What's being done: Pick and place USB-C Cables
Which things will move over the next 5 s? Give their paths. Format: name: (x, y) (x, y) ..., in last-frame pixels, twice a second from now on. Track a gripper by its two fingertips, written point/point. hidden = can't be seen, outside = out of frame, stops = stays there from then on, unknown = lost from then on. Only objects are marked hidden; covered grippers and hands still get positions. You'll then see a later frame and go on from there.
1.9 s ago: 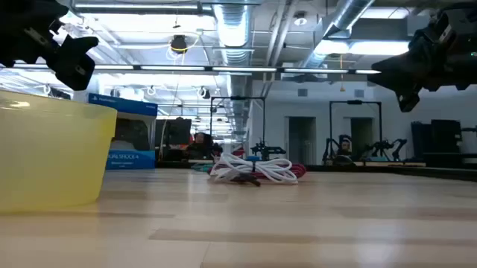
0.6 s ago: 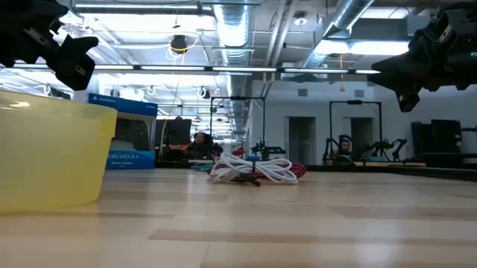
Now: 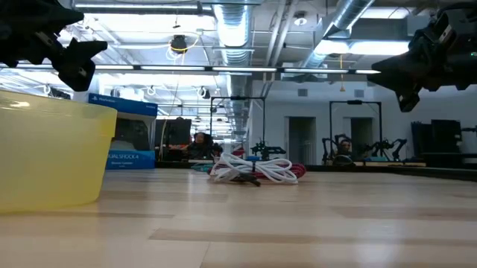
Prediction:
white coiled cable: (253, 169) (253, 169) (253, 169) (253, 169) (253, 169) (253, 169) (253, 169) (253, 169) (253, 169) (257, 167) (247, 98)
robot's left gripper: (103, 46)/(81, 22) (103, 48)/(83, 22) (114, 41)/(101, 16) (141, 57)/(138, 40) (164, 58)/(165, 42) (165, 56)/(162, 37) (167, 61)/(164, 42) (169, 56)/(166, 38) (169, 57)/(166, 38) (168, 60)/(165, 41) (171, 50)/(167, 29)
robot's right gripper: (370, 71)/(367, 81) (369, 72)/(366, 82) (366, 68)/(365, 81) (364, 40)/(362, 55) (321, 36)/(323, 52) (266, 109)/(274, 114) (259, 113)/(263, 117) (260, 157)/(264, 159) (272, 179)/(273, 176) (271, 176)/(271, 176) (240, 109)/(240, 110)

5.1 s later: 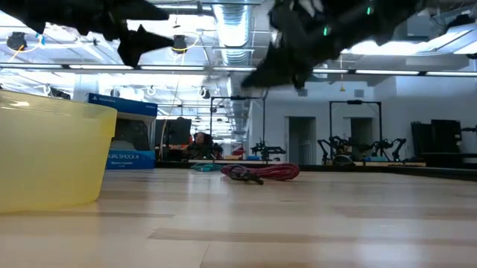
white coiled cable: (244, 80) hidden hidden hidden hidden hidden hidden hidden (105, 10) (67, 33) (15, 57)
robot's left gripper: (173, 39)/(167, 17) outside outside outside outside outside outside outside outside (76, 7)/(75, 6) (0, 86)/outside
robot's right gripper: (242, 86)/(242, 86) outside outside outside outside outside outside outside outside outside outside

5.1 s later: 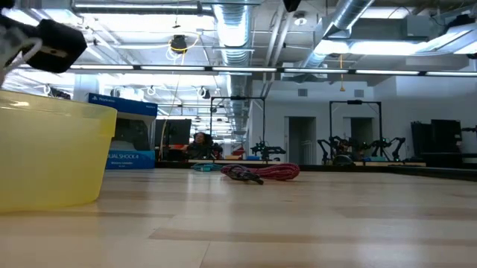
white coiled cable: (6, 60) (4, 96) (4, 108) hidden hidden hidden hidden hidden hidden hidden hidden
robot's left gripper: outside outside outside outside (85, 2)/outside outside outside stops
robot's right gripper: outside outside outside outside (252, 7)/(255, 20) (267, 72)/(275, 80) (251, 135)/(261, 136) (236, 164)/(256, 163) (236, 176)/(257, 174) (237, 187)/(255, 184) (242, 177)/(243, 177)

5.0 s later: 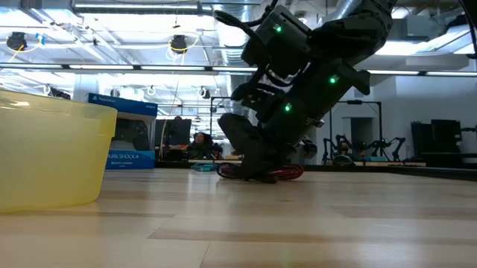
black coiled cable: (247, 173) (240, 9) hidden hidden hidden hidden hidden hidden hidden hidden hidden
robot's right gripper: (242, 177)/(243, 177) (226, 13)/(226, 14) outside outside outside outside outside outside outside outside/(175, 11) (175, 29)/(183, 45)

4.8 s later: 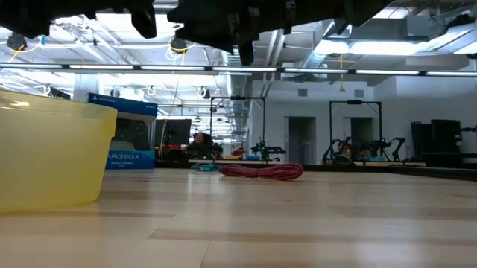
robot's left gripper: outside outside outside outside outside outside outside outside outside (14, 124)/outside (88, 34)/(51, 29)
robot's right gripper: (169, 18)/(178, 34) (196, 52)/(204, 67) (226, 73)/(231, 85) (229, 81)/(236, 92) (229, 81)/(236, 92) (229, 81)/(236, 92) (228, 81)/(235, 92) (224, 76)/(231, 88) (225, 76)/(231, 88) (222, 77)/(232, 92) (246, 127)/(255, 130)

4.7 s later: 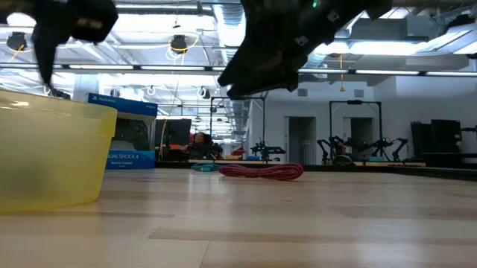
red coiled cable: (262, 172) (262, 172) (262, 172) (262, 172) (262, 172) (264, 170) (237, 106) (217, 34) (208, 8) stops
robot's left gripper: (48, 86)/outside (105, 7)/outside (108, 15)/(88, 4) (120, 27)/(102, 15) (124, 33)/(104, 16) (125, 34)/(106, 18) (132, 30)/(123, 13) (149, 28)/(144, 3) (159, 19)/outside (176, 4)/outside outside
robot's right gripper: (221, 85)/(230, 97) (253, 136)/(263, 137) (253, 138)/(265, 139) (253, 173)/(266, 170) (252, 179)/(264, 176) (261, 179)/(262, 179) (225, 110)/(226, 110) (203, 18)/(204, 20) (193, 5)/(194, 6) (193, 0)/(193, 3) outside/(193, 2)

